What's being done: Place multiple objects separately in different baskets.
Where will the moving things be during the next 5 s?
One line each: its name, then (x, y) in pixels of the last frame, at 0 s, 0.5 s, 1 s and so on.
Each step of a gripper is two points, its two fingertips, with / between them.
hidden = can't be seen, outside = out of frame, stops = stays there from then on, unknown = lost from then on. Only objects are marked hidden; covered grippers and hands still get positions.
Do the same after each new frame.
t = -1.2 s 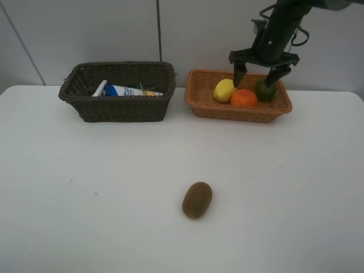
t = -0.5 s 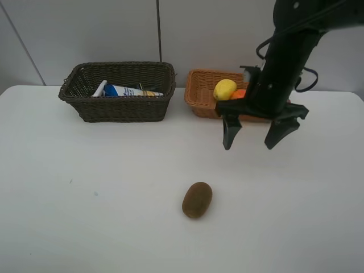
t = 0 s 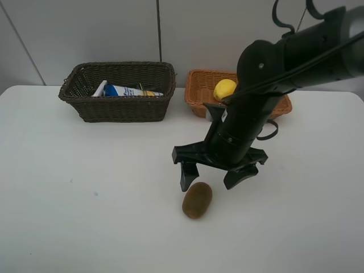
brown kiwi: (197, 200) (197, 200) (199, 201) (218, 163) (241, 119) (257, 101) (269, 102) stops
black robot gripper: (184, 191)/(227, 189) (180, 204)/(222, 204) (181, 207)/(222, 206) (201, 169)/(237, 168) (225, 125)/(256, 122) (244, 101)/(274, 100) (261, 90)/(292, 94) outside outside outside outside

